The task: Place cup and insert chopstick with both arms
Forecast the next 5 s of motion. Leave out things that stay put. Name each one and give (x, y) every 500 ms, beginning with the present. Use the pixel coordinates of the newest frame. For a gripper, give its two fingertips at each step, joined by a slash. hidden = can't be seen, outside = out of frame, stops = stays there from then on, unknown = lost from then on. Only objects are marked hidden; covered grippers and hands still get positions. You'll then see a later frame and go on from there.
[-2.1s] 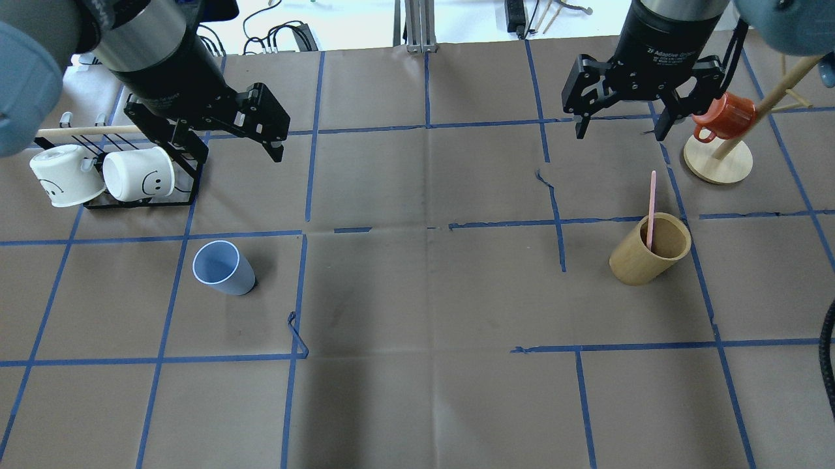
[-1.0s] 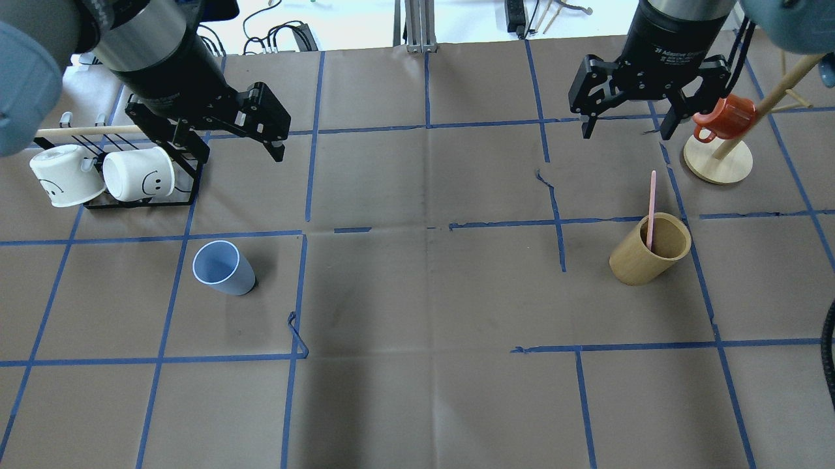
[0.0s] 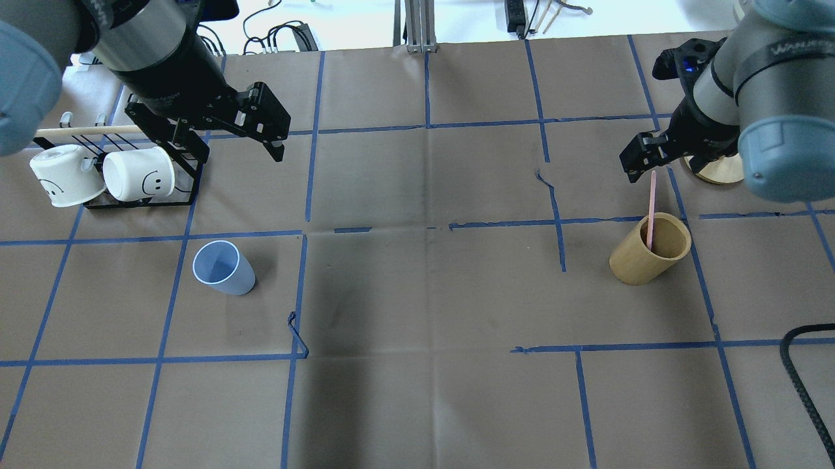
light blue cup: (224, 267) (224, 267) (224, 267) (224, 267) (224, 267) (224, 268) (227, 263) (252, 249) (360, 228) (418, 215) (427, 209)
pink chopstick: (651, 220) (651, 220) (651, 220) (652, 217) (658, 203) (674, 180) (641, 162) (622, 162) (618, 168) stops
robot's left gripper: (208, 156)/(277, 155) (204, 159)/(274, 157) (178, 169)/(246, 165) (172, 220)/(229, 221) (199, 246)/(249, 247) (222, 254)/(251, 254) (237, 250)/(239, 250) (293, 224)/(296, 224) (396, 206)/(398, 206) (432, 196)/(435, 195) (423, 196)/(446, 190)
robot's right gripper: (634, 174)/(693, 166) (626, 190)/(683, 182) (631, 186)/(675, 180) (649, 177)/(655, 176) (661, 144)/(665, 144) (682, 101)/(687, 101) (644, 80)/(650, 80) (629, 88)/(634, 89) (626, 93)/(632, 93) stops

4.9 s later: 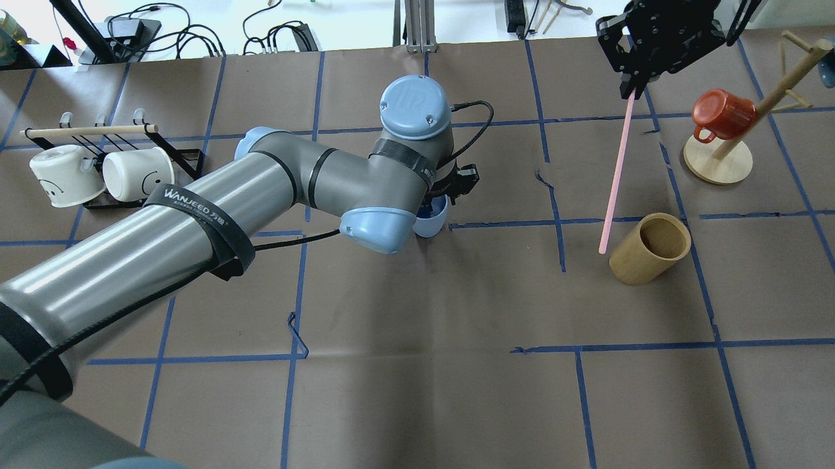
pink chopstick: (617, 171) (617, 171) (617, 171) (599, 166) (554, 147) (488, 127) (446, 128) (432, 142) (426, 162) (427, 175) (428, 175)
robot's left gripper: (428, 198)/(441, 194) (391, 185)/(442, 173) (281, 172)/(343, 172) (204, 176)/(270, 181) (194, 178)/(263, 173) (195, 178)/(264, 172) (188, 180)/(259, 175) stops
robot's right gripper: (626, 95)/(631, 95) (626, 95)/(631, 95) (626, 95)/(631, 95) (623, 91)/(628, 91) (561, 77)/(566, 77) (494, 55)/(498, 55) (448, 65)/(452, 66) (432, 86)/(436, 86) (417, 105)/(438, 105) (423, 79)/(480, 78) (527, 72)/(594, 66)

